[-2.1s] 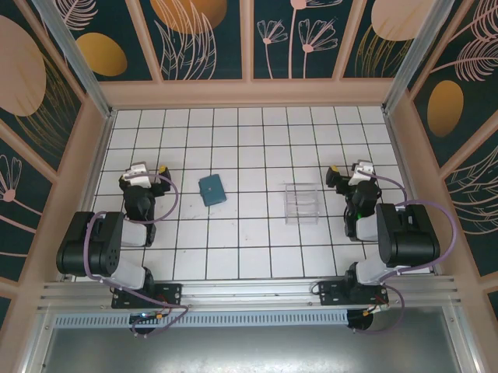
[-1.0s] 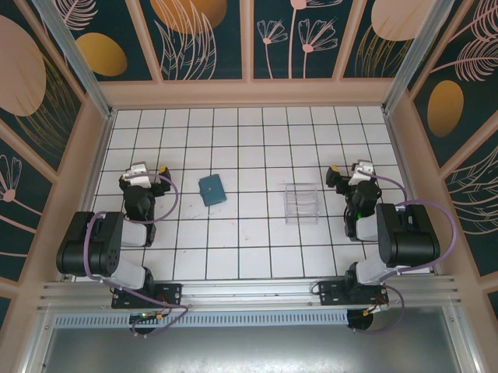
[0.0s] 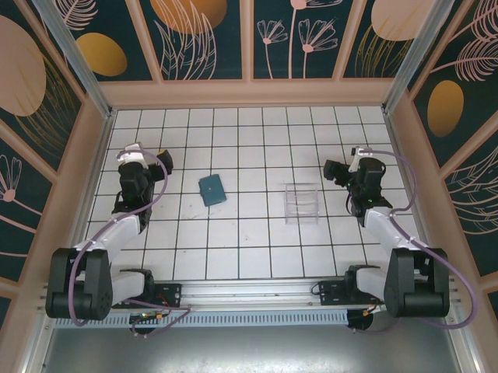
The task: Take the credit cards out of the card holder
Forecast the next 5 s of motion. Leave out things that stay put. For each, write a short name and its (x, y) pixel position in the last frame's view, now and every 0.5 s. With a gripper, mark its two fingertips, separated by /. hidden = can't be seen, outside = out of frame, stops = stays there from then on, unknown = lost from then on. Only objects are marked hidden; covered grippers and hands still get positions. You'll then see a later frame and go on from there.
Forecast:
clear acrylic card stand: (301, 204) (301, 204) (301, 203) (301, 203) (298, 203) (295, 204) (295, 204) (288, 202) (276, 198) (266, 189) (265, 187)
robot's left gripper: (135, 159)/(162, 152) (158, 158)/(182, 151) (161, 161)/(184, 154) (161, 162)/(185, 155) (162, 163)/(185, 156) (166, 164)/(188, 157) (231, 190)/(250, 187) (268, 203)/(284, 199) (261, 194)/(276, 189) (254, 179)/(270, 174) (237, 164)/(255, 161)
robot's right gripper: (330, 162)/(353, 166) (315, 183)/(328, 187) (316, 187)/(324, 189) (313, 184)/(318, 186) (308, 184)/(311, 184) (301, 181)/(303, 182) (303, 175)/(319, 182) (297, 201)/(311, 208) (280, 197)/(292, 204) (271, 182)/(282, 188) (265, 169)/(278, 173)

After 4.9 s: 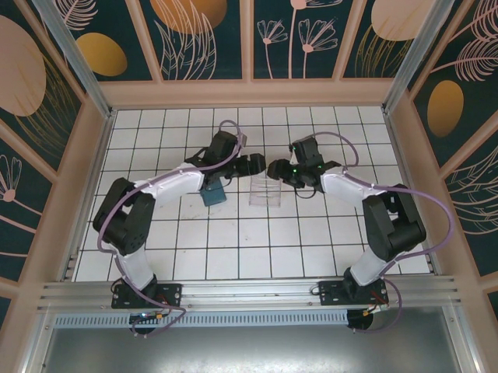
teal card holder: (212, 190) (212, 190) (212, 190) (212, 194) (218, 223) (236, 227) (253, 231) stops
robot's left gripper: (246, 167)/(263, 164) (194, 170)/(218, 166) (196, 174)/(220, 172) (199, 186)/(220, 184) (206, 211)/(224, 209) (243, 218)/(264, 218) (235, 200)/(259, 205) (238, 206)/(251, 223) (246, 216)/(250, 232) (251, 222)/(253, 236) (252, 224)/(254, 237)
robot's right gripper: (270, 172)/(283, 177) (257, 167)/(271, 169) (261, 171)/(275, 173) (263, 173)/(277, 175) (268, 178)/(281, 180) (274, 186)/(287, 188) (274, 201)/(286, 204) (263, 214)/(273, 217) (260, 220)/(267, 221) (262, 221)/(263, 221) (261, 221)/(263, 221)

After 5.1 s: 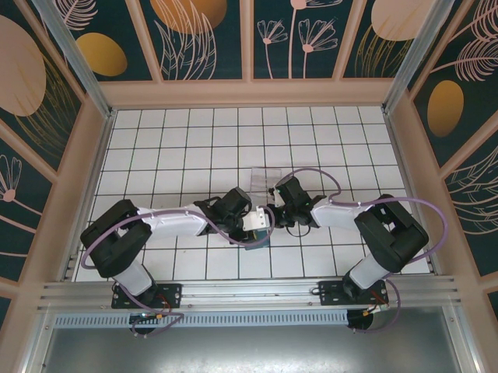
robot's left gripper: (253, 226)/(254, 237) (253, 229)/(254, 233) (250, 227)/(250, 229) (241, 221)/(244, 226) (241, 196)/(254, 201) (248, 213)/(266, 216) (241, 227)/(250, 228) (243, 223)/(244, 223) (242, 221)/(242, 221) (241, 221)/(242, 221) (237, 223)/(237, 223)
robot's right gripper: (262, 221)/(263, 221) (262, 221)/(263, 221) (261, 219)/(261, 219) (265, 221)/(265, 221) (265, 222)/(272, 222) (276, 213)/(285, 215) (280, 213)/(289, 216) (271, 216)/(280, 218) (251, 222)/(264, 223) (251, 224)/(267, 225) (252, 223)/(269, 224)

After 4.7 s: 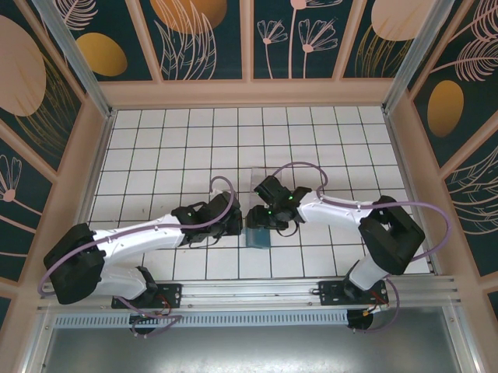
teal card holder: (258, 232) (258, 233) (258, 234) (260, 235) (265, 236) stops
robot's left gripper: (239, 222)/(239, 222) (236, 223)/(237, 223) (235, 227)/(235, 227) (233, 230)/(233, 230) (232, 230)/(232, 230) (233, 230)/(233, 230) (235, 229)/(236, 229) (236, 229)/(237, 229) (236, 229)/(236, 229) (233, 229)/(234, 229) (239, 209)/(247, 208)
robot's right gripper: (252, 224)/(268, 225) (253, 223)/(270, 225) (262, 219)/(276, 220) (273, 219)/(283, 220) (289, 225)/(301, 228) (295, 232)/(305, 235) (293, 222)/(303, 225) (277, 208)/(287, 211) (272, 225)/(280, 227) (278, 235)/(281, 236) (277, 235)/(279, 235)

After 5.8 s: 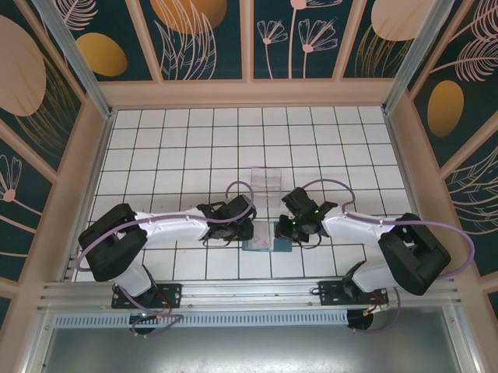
robot's right gripper: (278, 235)/(281, 236) (278, 235)/(281, 236) (279, 235)/(281, 236) (272, 230)/(278, 232) (270, 235)/(273, 236) stops

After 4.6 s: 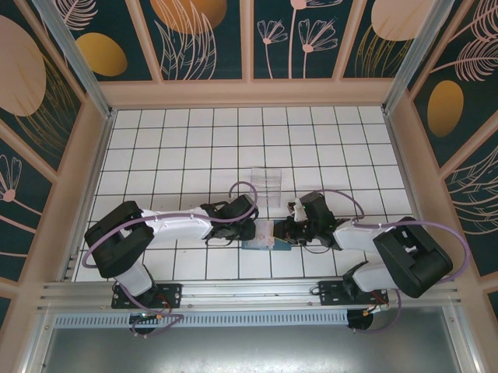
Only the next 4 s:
pale pink credit card: (265, 233) (265, 233) (265, 233) (266, 232) (271, 227) (275, 218) (272, 184) (266, 166) (262, 164)
robot's right gripper: (271, 234)/(274, 235) (271, 234)/(272, 235) (270, 234)/(271, 234) (270, 234)/(271, 234) (275, 232)/(275, 233) (279, 219)/(279, 219) (280, 180)/(280, 180) (272, 167)/(272, 167) (271, 164)/(271, 164)

